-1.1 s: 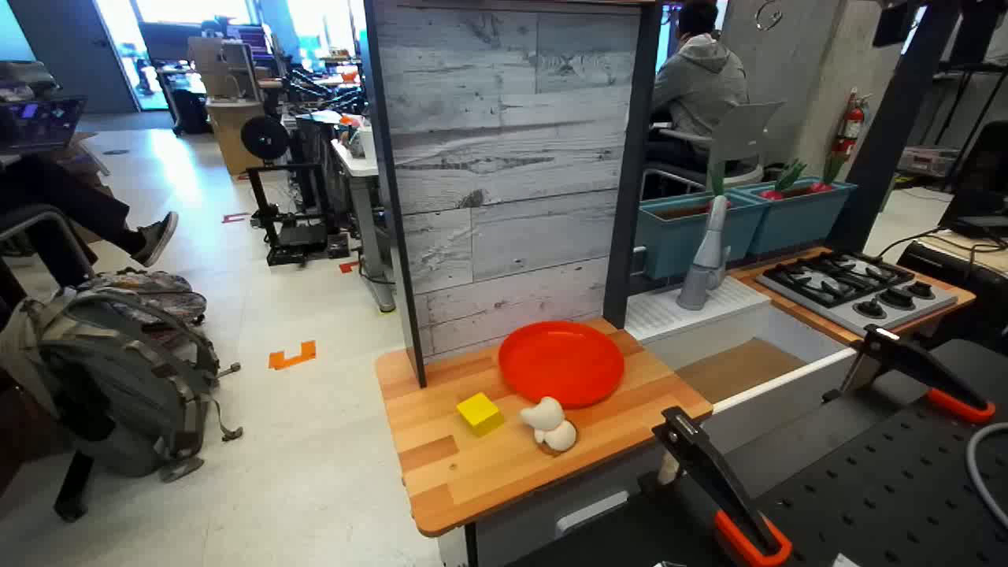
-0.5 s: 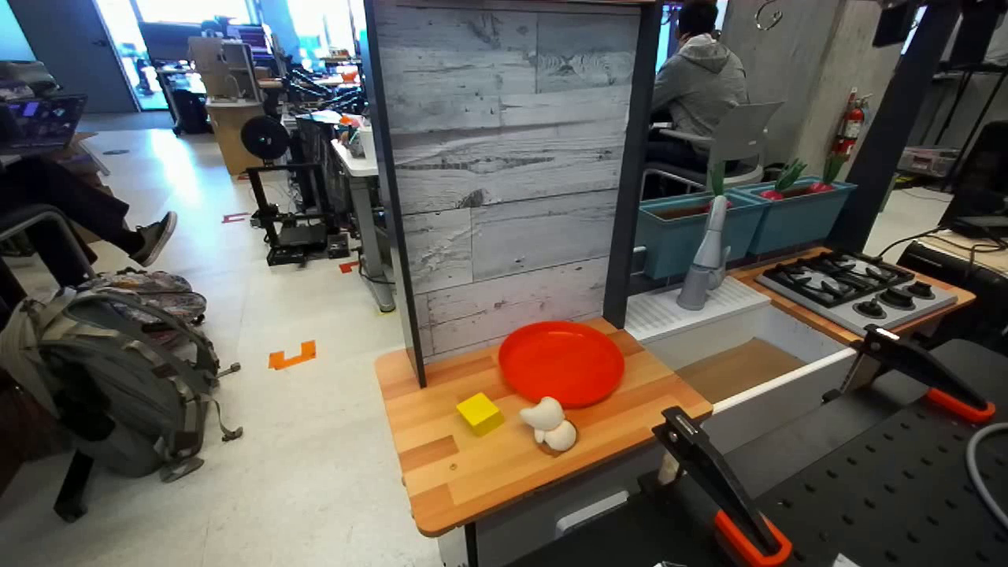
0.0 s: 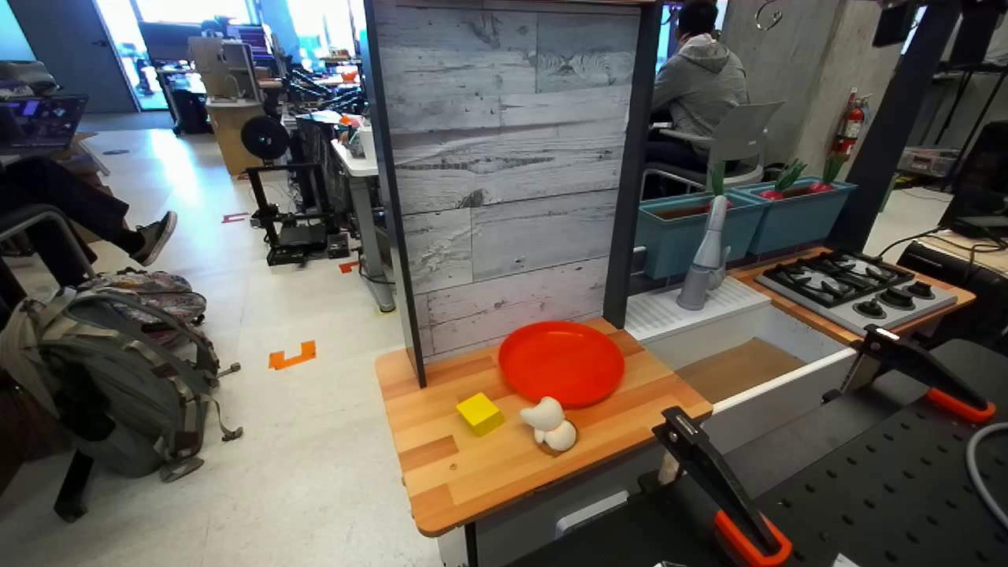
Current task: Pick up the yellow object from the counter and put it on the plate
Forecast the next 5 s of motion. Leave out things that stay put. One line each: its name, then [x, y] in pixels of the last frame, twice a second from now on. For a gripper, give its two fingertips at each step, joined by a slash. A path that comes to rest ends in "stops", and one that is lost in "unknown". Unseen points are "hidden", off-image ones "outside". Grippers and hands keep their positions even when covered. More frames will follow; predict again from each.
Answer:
yellow block: [480, 414] [480, 414] [480, 414] [480, 414] [480, 414] [480, 414] [480, 414] [480, 412] [478, 407] [488, 383] [510, 335]
gripper: [968, 63]/[898, 46] [967, 63]/[898, 46] [870, 107]/[796, 101] [764, 226]/[695, 238] [687, 323]/[625, 350] [607, 357]/[548, 390] [542, 371]/[484, 406] [506, 386]/[452, 421] [487, 403]/[462, 419] [485, 379]/[460, 393] [520, 335]/[494, 344]

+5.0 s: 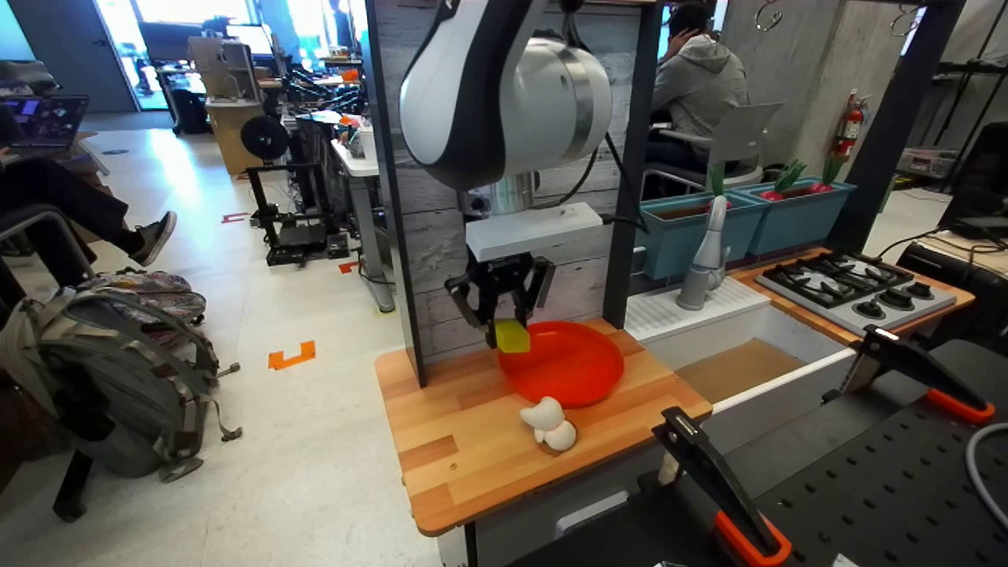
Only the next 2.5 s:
yellow block: [510, 335] [569, 332] [592, 353] [587, 359] stops
gripper: [520, 335]/[494, 344] [578, 331]/[553, 338] [602, 352]/[578, 360] [598, 359]/[574, 367] [606, 352]/[558, 367] [603, 336]/[547, 353]

